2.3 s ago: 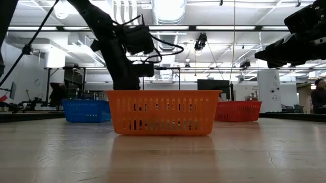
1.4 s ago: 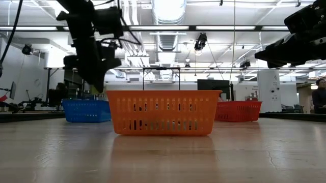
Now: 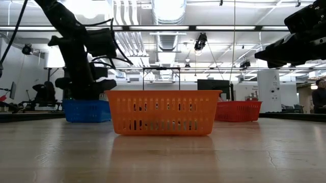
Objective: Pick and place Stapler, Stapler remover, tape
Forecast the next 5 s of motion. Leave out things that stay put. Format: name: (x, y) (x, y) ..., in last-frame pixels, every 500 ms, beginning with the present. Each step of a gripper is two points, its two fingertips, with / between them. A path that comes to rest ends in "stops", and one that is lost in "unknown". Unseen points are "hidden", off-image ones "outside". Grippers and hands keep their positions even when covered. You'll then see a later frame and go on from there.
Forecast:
yellowish tape roll: hidden hidden hidden hidden hidden hidden hidden hidden hidden (124, 90) (102, 88)
robot's left gripper: (96, 110)/(99, 110) (97, 110)/(101, 110) (112, 93)/(117, 93) (145, 84)/(146, 83) (162, 102)/(161, 105) (160, 113)/(156, 120) (159, 122)/(156, 125) (157, 122)/(160, 121) (150, 111)/(153, 110) (128, 95)/(131, 94) (105, 83)/(108, 83)

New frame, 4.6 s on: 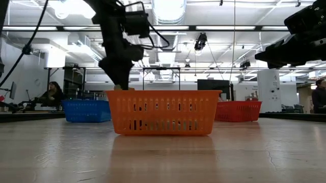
yellowish tape roll: (124, 90) (97, 87) hidden hidden hidden hidden hidden hidden hidden hidden hidden
robot's left gripper: (125, 90)/(127, 89) (98, 87)/(102, 87) (87, 107)/(91, 107) (89, 104)/(97, 105) (124, 89)/(127, 88) (136, 73)/(137, 73) (110, 52)/(110, 52) (93, 42)/(93, 42) (90, 55)/(90, 55) (90, 58)/(89, 58) (90, 58)/(89, 58)

